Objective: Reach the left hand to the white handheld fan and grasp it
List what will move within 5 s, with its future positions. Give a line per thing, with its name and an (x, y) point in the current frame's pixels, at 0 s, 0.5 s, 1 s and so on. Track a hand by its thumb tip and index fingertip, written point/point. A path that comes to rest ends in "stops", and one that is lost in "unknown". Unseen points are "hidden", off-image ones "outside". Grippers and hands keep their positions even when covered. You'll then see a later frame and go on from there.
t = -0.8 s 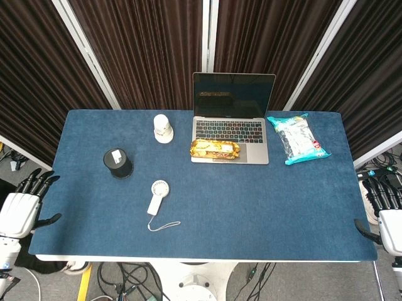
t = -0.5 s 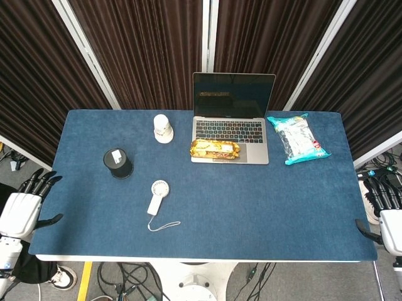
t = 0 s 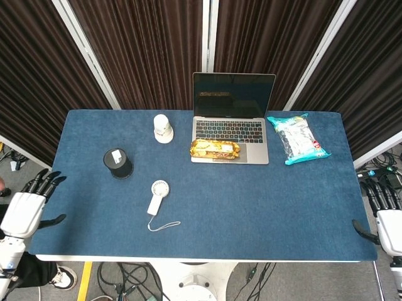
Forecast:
left robot hand: (65, 216)/(66, 177) (89, 214)/(103, 191) (118, 221)/(134, 203) (136, 219)/(151, 202) (139, 217)/(156, 199) (142, 215)/(159, 197) (141, 215)/(157, 197) (140, 215)/(156, 197) (141, 215)/(157, 197) (139, 214)/(154, 197) (126, 194)/(138, 174)

